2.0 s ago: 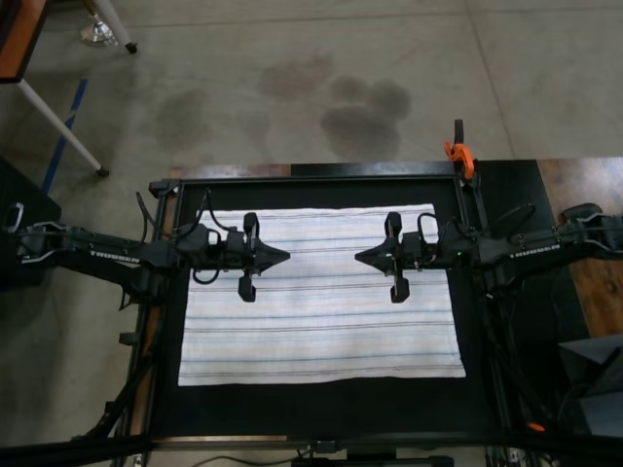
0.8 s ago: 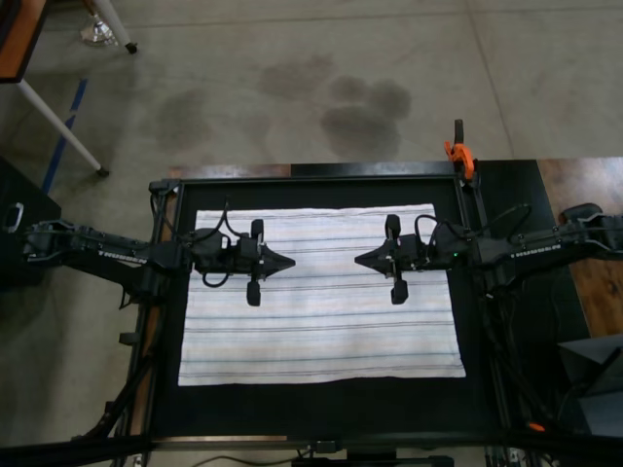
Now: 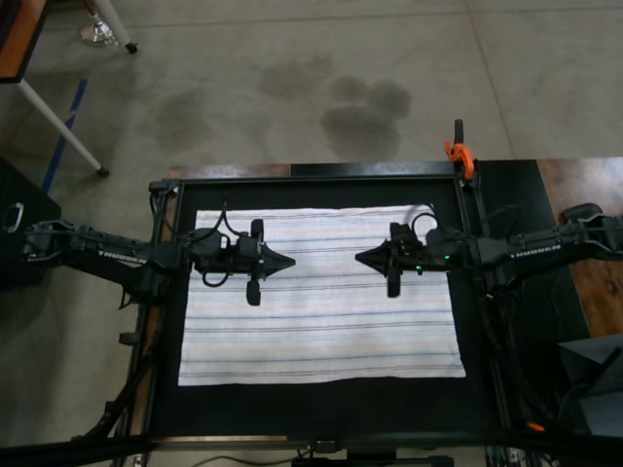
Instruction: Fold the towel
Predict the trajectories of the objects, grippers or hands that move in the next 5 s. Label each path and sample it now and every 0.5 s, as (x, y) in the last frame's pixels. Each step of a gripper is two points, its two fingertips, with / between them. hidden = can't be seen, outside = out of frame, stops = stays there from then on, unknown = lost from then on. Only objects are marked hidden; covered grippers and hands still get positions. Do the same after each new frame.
right gripper: (355, 255)/(355, 259) (392, 249)/(393, 254) (411, 244)/(413, 250) (430, 239)/(432, 247) (436, 239)/(440, 251) (433, 239)/(437, 254) (433, 243)/(436, 256) (435, 250)/(437, 256) (439, 251)/(440, 255) (441, 250)/(442, 254) (448, 249)/(449, 253)

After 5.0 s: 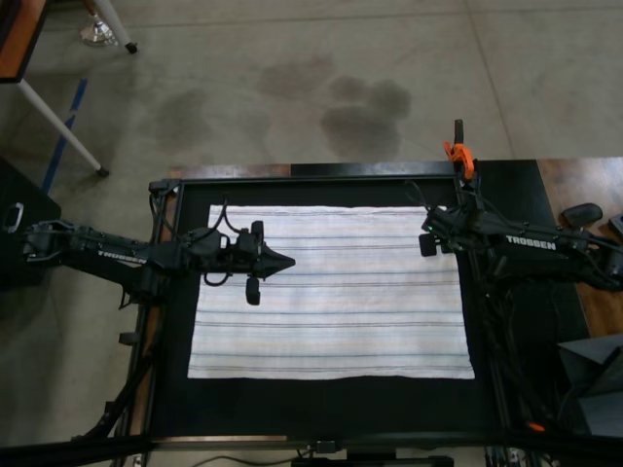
white striped towel: (329, 291) (328, 290) (322, 291) (313, 292) (306, 292) (298, 293) (290, 292) (287, 292) stops
left gripper: (295, 261)/(295, 265) (295, 261)/(295, 265) (293, 258)/(293, 262) (290, 256)/(290, 260) (289, 255)/(289, 259) (287, 253)/(287, 257) (287, 253)/(287, 257) (287, 253)/(287, 257) (287, 253)/(287, 257) (287, 253)/(287, 257) (285, 272)/(284, 276)
right gripper: (448, 249)/(449, 253) (440, 242)/(441, 246) (417, 247)/(418, 251) (392, 254)/(393, 258) (359, 256)/(360, 260) (328, 257)/(329, 261) (311, 253)/(311, 257) (302, 256)/(303, 260) (296, 254)/(297, 258) (291, 251)/(293, 260) (304, 244)/(309, 255)

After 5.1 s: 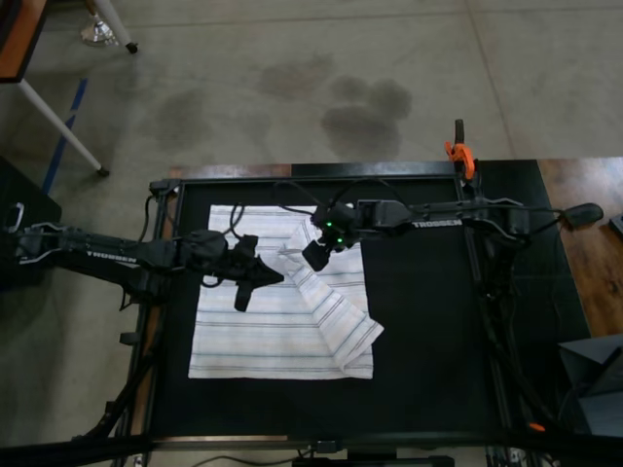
left gripper: (284, 276)/(283, 280) (299, 293)/(297, 297) (316, 293)/(312, 299) (333, 294)/(327, 301) (336, 293)/(328, 302) (335, 292)/(326, 302) (335, 290)/(326, 301) (339, 288)/(329, 301) stops
right gripper: (308, 242)/(312, 254) (323, 233)/(329, 244) (332, 229)/(337, 241) (340, 225)/(346, 237) (349, 218)/(355, 230) (358, 209)/(364, 221) (363, 205)/(369, 216) (362, 205)/(368, 217) (365, 206)/(371, 218) (367, 205)/(373, 217) (369, 203)/(375, 215)

